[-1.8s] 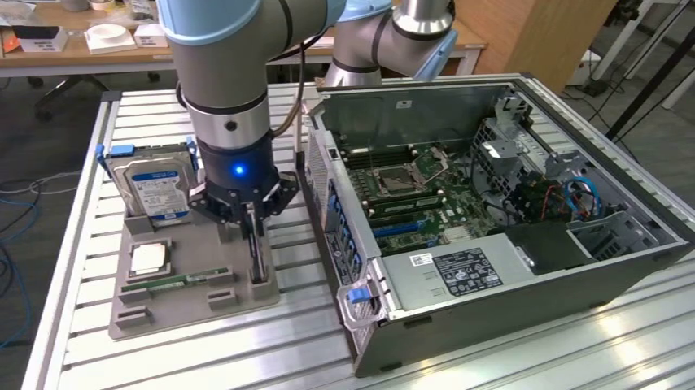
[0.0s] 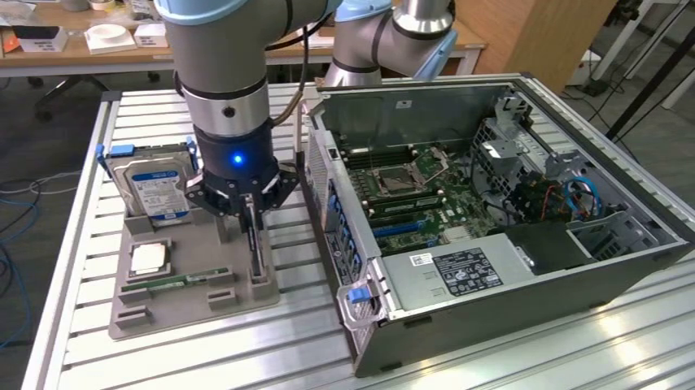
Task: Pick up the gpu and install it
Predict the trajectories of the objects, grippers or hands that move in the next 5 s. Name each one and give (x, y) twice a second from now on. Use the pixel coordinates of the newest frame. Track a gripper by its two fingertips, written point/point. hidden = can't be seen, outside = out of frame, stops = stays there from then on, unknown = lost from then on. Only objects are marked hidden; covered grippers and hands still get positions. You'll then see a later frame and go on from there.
black graphics card: (254, 233) (254, 231) (254, 230) (253, 228) (253, 227) (253, 225) (252, 223) stops
gripper: (258, 227)/(246, 229) (258, 226)/(246, 228) (257, 224)/(246, 226) (257, 223)/(245, 225) (257, 221)/(245, 223) (257, 220)/(245, 222) (257, 217)/(245, 219) stops

